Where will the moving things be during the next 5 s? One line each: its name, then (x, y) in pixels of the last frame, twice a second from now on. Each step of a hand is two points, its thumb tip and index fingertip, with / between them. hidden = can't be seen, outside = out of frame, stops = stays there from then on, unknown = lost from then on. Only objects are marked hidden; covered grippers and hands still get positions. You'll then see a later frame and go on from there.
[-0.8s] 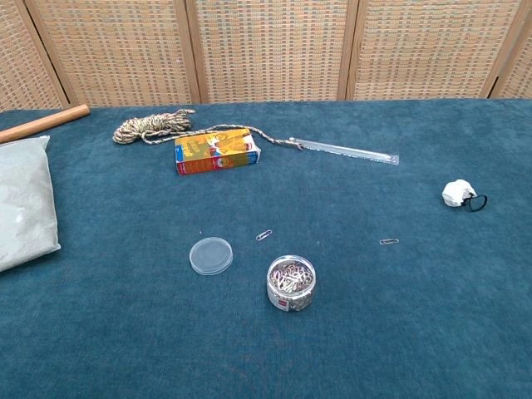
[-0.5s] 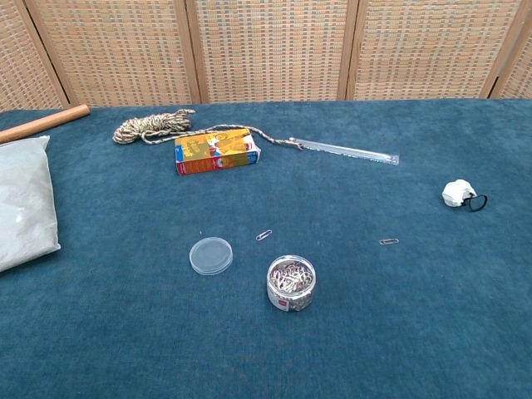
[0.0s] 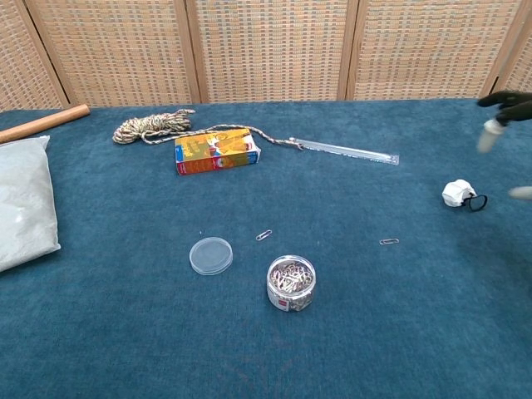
silver paper clip: (389, 242) (389, 242) (389, 242) (389, 242) (389, 243) (389, 243) (375, 233) (329, 252) (307, 261) (288, 276) (288, 276)
robot hand: (510, 193)/(482, 150) (455, 219)/(438, 195) (407, 240)/(399, 231) (394, 244)/(387, 236) (392, 246)/(388, 240) (391, 246)/(388, 241) (378, 235)/(375, 230) (330, 254)/(328, 249) (309, 263)/(307, 258) (292, 275)/(280, 260) (308, 244)/(295, 224)

